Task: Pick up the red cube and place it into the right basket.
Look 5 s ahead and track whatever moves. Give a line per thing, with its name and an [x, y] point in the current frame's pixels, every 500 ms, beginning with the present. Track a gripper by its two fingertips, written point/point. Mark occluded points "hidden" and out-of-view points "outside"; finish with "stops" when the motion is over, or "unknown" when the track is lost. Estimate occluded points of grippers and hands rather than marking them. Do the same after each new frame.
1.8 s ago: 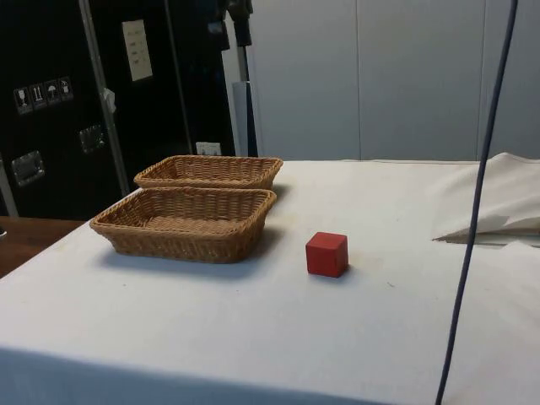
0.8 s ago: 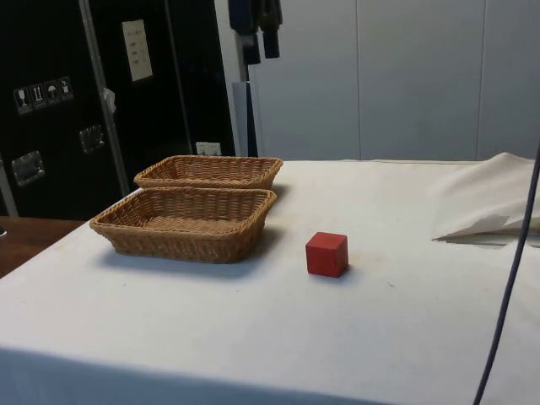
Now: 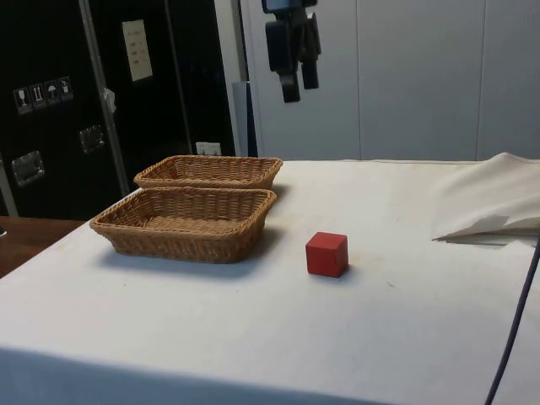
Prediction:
red cube: [327, 254] [327, 254] [327, 254] [327, 254] [327, 254] [327, 254] [327, 254] [327, 254] [328, 254] [323, 229] [317, 205]
black robot gripper: [292, 100]/[311, 86] [300, 126]/[319, 111] [308, 151]/[328, 135] [312, 181]/[331, 163] [312, 216]/[331, 196] [315, 243]/[335, 219] [317, 247]/[337, 223] [320, 254]/[336, 233] [321, 267]/[333, 249] [316, 242]/[328, 225] [310, 217]/[323, 200]

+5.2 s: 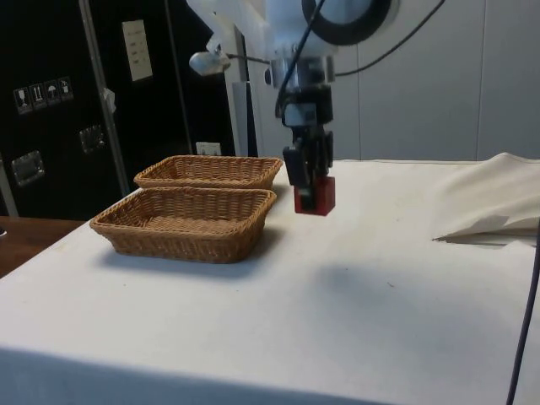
red cube: [315, 195] [300, 174] [287, 157] [278, 151] [267, 145] [258, 143] [250, 151] [241, 156] [236, 163] [234, 169] [232, 173]
black robot gripper: [308, 207]/[321, 191] [293, 186]/[306, 171] [280, 168]/[293, 154] [270, 162]/[284, 149] [260, 157]/[274, 144] [250, 153]/[266, 143] [241, 160]/[258, 150] [231, 165]/[250, 156] [227, 171]/[245, 163] [224, 168]/[244, 158] [219, 162]/[243, 149]

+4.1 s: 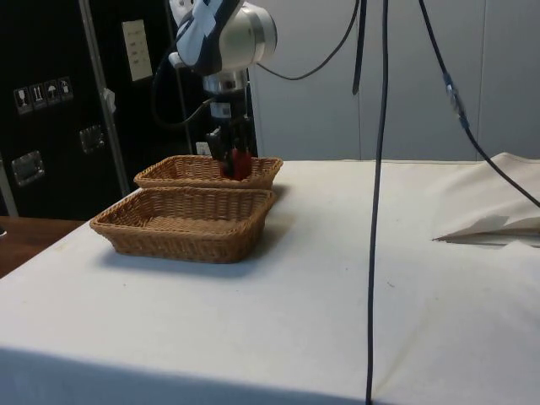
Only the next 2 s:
red cube: [235, 165] [233, 170] [232, 174] stops
black robot gripper: [227, 173]/[245, 165] [223, 167]/[244, 156] [219, 161]/[243, 148] [207, 152]/[234, 140] [199, 147]/[227, 136]

